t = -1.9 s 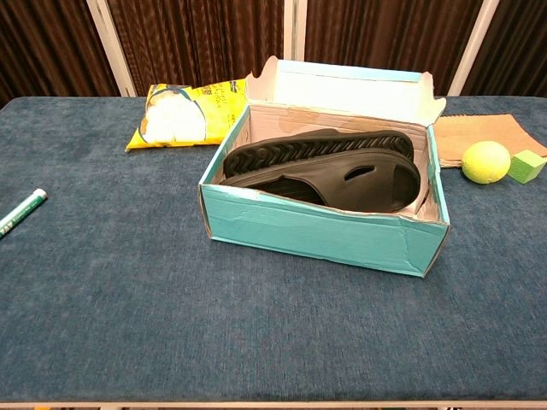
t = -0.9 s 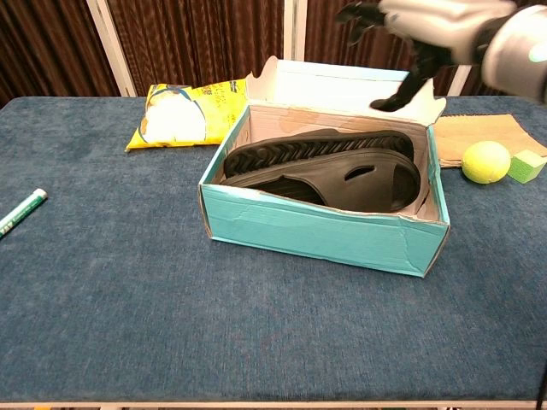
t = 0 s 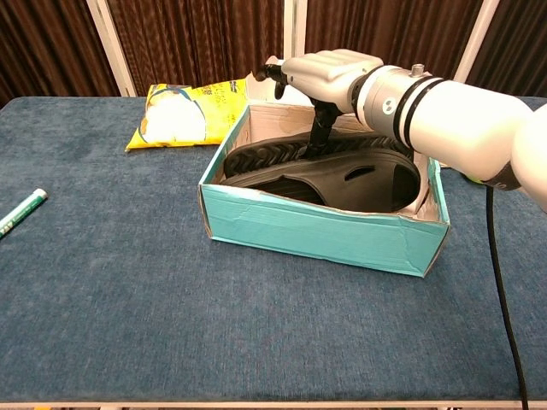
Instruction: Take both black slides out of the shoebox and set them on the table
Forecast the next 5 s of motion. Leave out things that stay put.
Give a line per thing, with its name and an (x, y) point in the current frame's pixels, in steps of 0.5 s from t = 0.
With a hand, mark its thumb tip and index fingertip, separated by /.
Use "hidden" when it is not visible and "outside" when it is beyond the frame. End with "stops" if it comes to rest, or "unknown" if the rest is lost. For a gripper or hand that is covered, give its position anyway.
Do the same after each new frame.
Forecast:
black slide sandal: (318, 161) (318, 161) (318, 162) (318, 162) (316, 157) (312, 135) (375, 52) (516, 65) (545, 127) (545, 152) (545, 169)
five-fingered robot hand: (302, 156)/(258, 79) (298, 166)/(251, 101) (299, 168)/(262, 125) (299, 167)/(264, 134) (289, 163)/(264, 128) (281, 137)/(263, 99) (339, 38)/(321, 17) outside outside (545, 151)/(521, 113) (538, 178)/(499, 125)

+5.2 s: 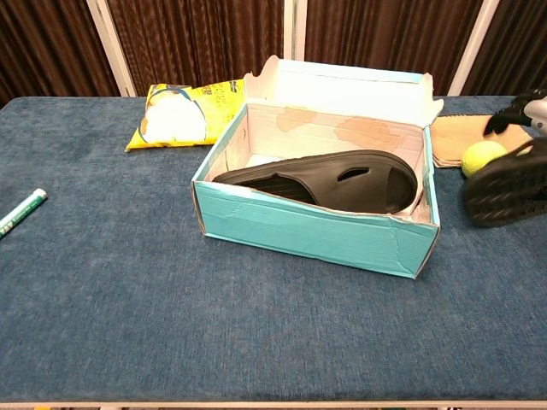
black slide sandal: (544, 181) (529, 185) stops
black slide sandal: (320, 188) (320, 188) (320, 188) (320, 188) (318, 187) (312, 176) (309, 118) (377, 64) (479, 106) (524, 176) (523, 201)
turquoise cardboard shoebox: (320, 173) (320, 173) (320, 173) (320, 173) (320, 173) (316, 170) (305, 169) (301, 171) stops
yellow tennis ball: (485, 162) (472, 163) stops
five-fingered robot hand: (532, 196)/(485, 133) (509, 183)/(456, 79) (401, 132)/(356, 30) (357, 185)/(298, 101) (338, 207)/(281, 139) (324, 194)/(292, 142) (321, 139)/(301, 84) (393, 93)/(373, 23) (504, 130)/(486, 63) (545, 197)/(533, 138) (545, 226)/(525, 165)

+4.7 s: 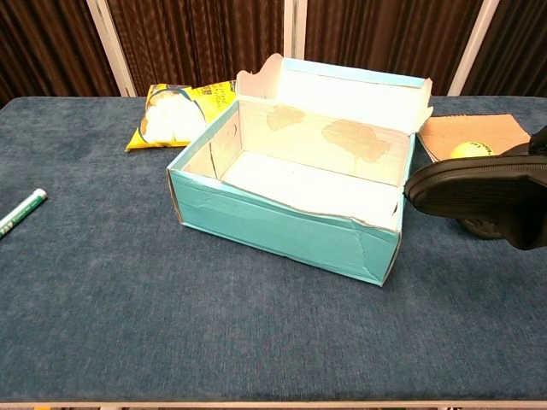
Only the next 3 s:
black slide sandal: (528, 197) (520, 204) (522, 209) (509, 220) (498, 227) stops
five-fingered robot hand: (545, 220)/(534, 162) (545, 230)/(519, 167) (545, 236)/(520, 170) (543, 227)/(489, 146) (545, 157)/(479, 64) outside outside

